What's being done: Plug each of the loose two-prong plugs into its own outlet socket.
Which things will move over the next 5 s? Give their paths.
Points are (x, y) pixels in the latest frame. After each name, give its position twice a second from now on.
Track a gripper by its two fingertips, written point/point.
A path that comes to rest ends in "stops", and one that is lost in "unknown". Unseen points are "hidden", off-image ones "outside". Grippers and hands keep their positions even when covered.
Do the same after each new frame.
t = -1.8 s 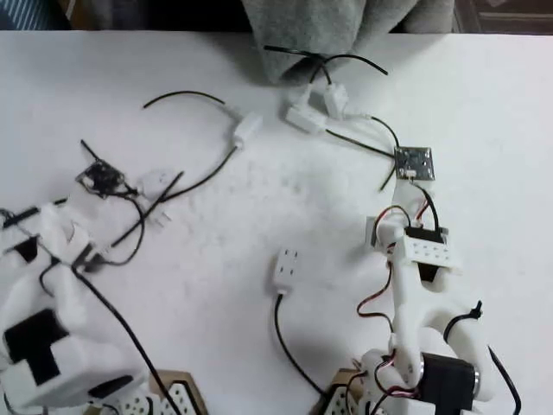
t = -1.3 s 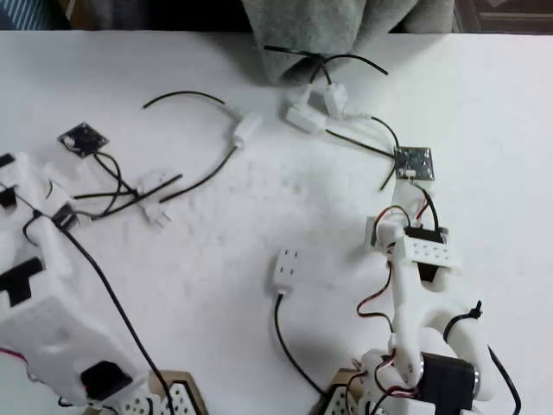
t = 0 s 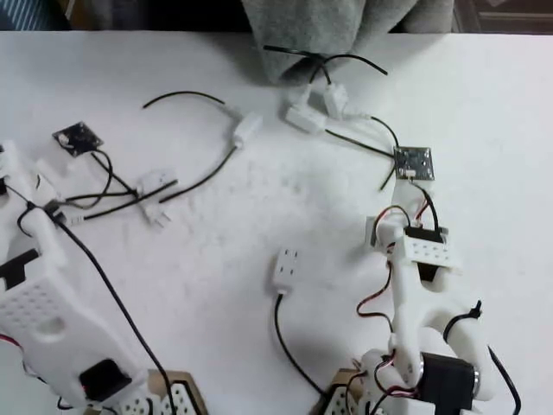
white two-prong plug with black cord: (60, 224) (60, 227) (60, 227) (60, 227) (60, 227) (60, 226) (62, 225) (82, 229) (126, 236) (173, 228) (178, 220)
white socket with inserted plug and black cords: (246, 128) (246, 128) (246, 128) (246, 128) (246, 128) (246, 128) (246, 128) (248, 129) (252, 130) (257, 131) (257, 131)
white two-prong plug with black cord: (156, 214) (156, 214) (156, 214) (156, 214) (156, 214) (156, 214) (156, 214) (156, 213) (156, 212) hidden (175, 199)
left gripper: (64, 232)/(58, 215) (62, 238)/(57, 218) (62, 238)/(57, 219) (64, 234)/(59, 217) (62, 234)/(57, 217) (60, 235)/(55, 218) (62, 236)/(57, 217) (81, 240)/(76, 221) (121, 246)/(119, 227) (166, 237)/(166, 218) (172, 229)/(173, 211)

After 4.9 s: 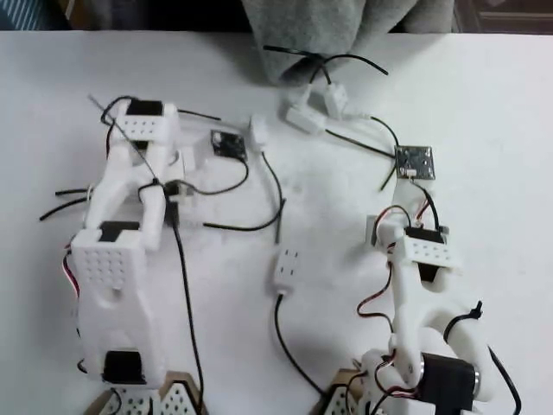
white two-prong plug with black cord: (179, 220) (177, 222) (175, 224) (174, 225) (174, 225) (174, 223) (174, 221) (173, 216) (172, 218) (162, 188) (159, 153)
white socket with inserted plug and black cords: (257, 131) (257, 131) (257, 131) (257, 131) (257, 131) (257, 131) (257, 131) (257, 131) (257, 131) (257, 121) (253, 119)
left gripper: (172, 228)/(174, 210) (171, 231)/(173, 212) (170, 233)/(171, 215) (170, 235)/(171, 216) (171, 237)/(172, 216) (171, 236)/(172, 215) (171, 236)/(172, 214) (172, 227)/(173, 207) (171, 228)/(172, 209) (160, 196)/(159, 178) (163, 163)/(153, 147)

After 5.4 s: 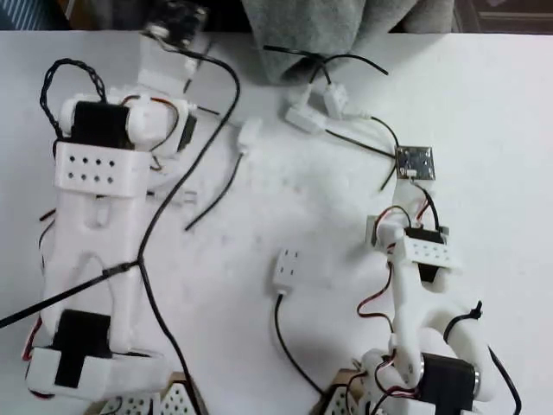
white two-prong plug with black cord: (175, 117) (171, 119) (170, 137) (169, 155) (170, 169) (175, 169) (181, 170) (183, 170) (182, 170) (175, 169) (169, 168)
left gripper: (185, 123)/(167, 115) (184, 114)/(163, 113) (180, 130)/(165, 135) (175, 146)/(166, 157) (173, 159)/(168, 174) (179, 160)/(173, 175) (184, 161)/(178, 175) (186, 161)/(180, 176) (185, 161)/(179, 176) (180, 159)/(174, 174) (173, 157)/(168, 172)
right gripper: (393, 233)/(404, 233) (393, 233)/(404, 233) (393, 233)/(404, 233) (393, 233)/(404, 233) (383, 228)/(394, 228) (331, 203)/(342, 201) (279, 179)/(290, 174) (257, 175)/(268, 168) (253, 183)/(264, 176) (237, 187)/(248, 178) (230, 157)/(241, 149)

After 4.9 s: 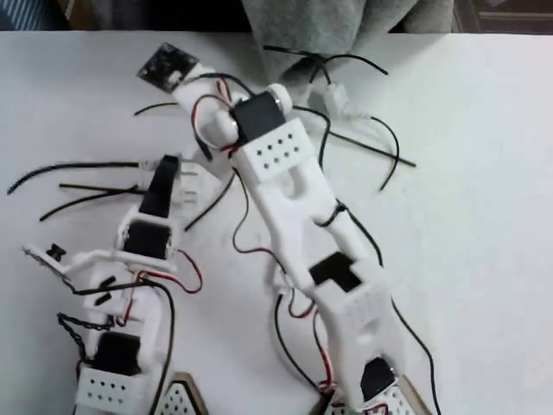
white two-prong plug with black cord: (168, 168) (173, 169) (172, 170) (171, 167) (183, 172) (190, 190) (187, 199) (168, 192) (153, 168) hidden hidden
left gripper: (172, 156)/(168, 172) (177, 159)/(172, 174) (177, 160)/(171, 175) (176, 160)/(170, 172) (187, 167)/(179, 175) (200, 182)/(188, 189) (199, 191)/(185, 196) (177, 192)/(161, 192) (165, 164)/(149, 172) (175, 165)/(161, 177) (211, 190)/(197, 201)
right gripper: (230, 153)/(240, 145) (232, 174)/(242, 165) (226, 179)/(237, 170) (221, 157)/(232, 148) (268, 157)/(279, 150) (365, 196)/(377, 193) (416, 229)/(428, 229) (399, 254)/(410, 254) (397, 260)/(408, 260) stops

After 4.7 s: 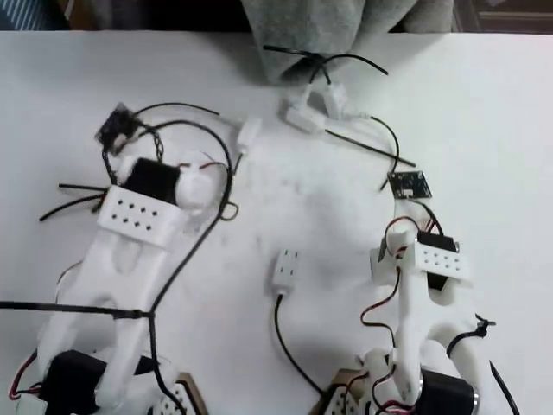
white two-prong plug with black cord: hidden hidden hidden hidden hidden hidden hidden (276, 232) (278, 223) (281, 201) hidden
white outlet socket with black cord: (287, 270) (287, 270) (287, 270) (287, 269) (287, 268) (282, 269) (276, 262) (270, 252) (270, 244) (271, 217) hidden
left gripper: (187, 176)/(172, 187) (228, 200)/(213, 210) (269, 224)/(254, 234) (294, 234)/(279, 244) (297, 237)/(282, 247) (294, 238)/(279, 247) (290, 230)/(275, 239) (284, 222)/(268, 230) (286, 214)/(269, 221) (293, 180)/(274, 185) (308, 147)/(280, 145)
right gripper: (395, 262)/(406, 262) (392, 262)/(404, 262) (390, 263)/(401, 263) (392, 263)/(403, 264) (406, 266)/(417, 267) (423, 271)/(434, 273) (423, 271)/(434, 273) (423, 271)/(434, 273) (424, 269)/(435, 272) (425, 267)/(436, 269) (427, 262)/(438, 264)

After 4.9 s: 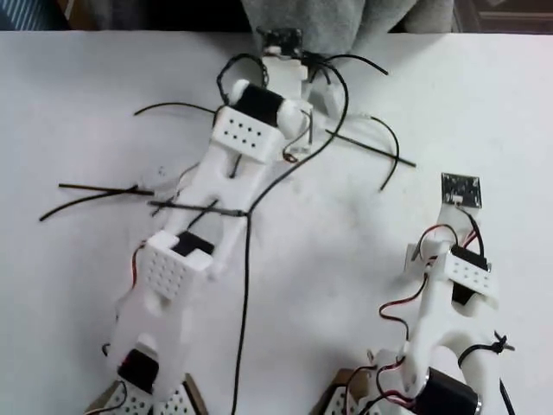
left gripper: (309, 144)/(281, 142) (303, 159)/(276, 156) (296, 174)/(272, 171) (292, 183)/(269, 179) (294, 167)/(268, 161) (296, 150)/(267, 143) (245, 134)/(212, 131) (113, 120)/(76, 129) (96, 153)/(57, 168) (108, 180)/(66, 198) (117, 181)/(73, 199)
right gripper: (427, 262)/(438, 265) (427, 261)/(438, 264) (427, 261)/(439, 263) (428, 260)/(439, 263) (428, 260)/(439, 263) (428, 260)/(439, 263) (400, 250)/(412, 250) (332, 223)/(344, 219) (278, 220)/(289, 211) (251, 223)/(260, 209) (257, 224)/(263, 207)

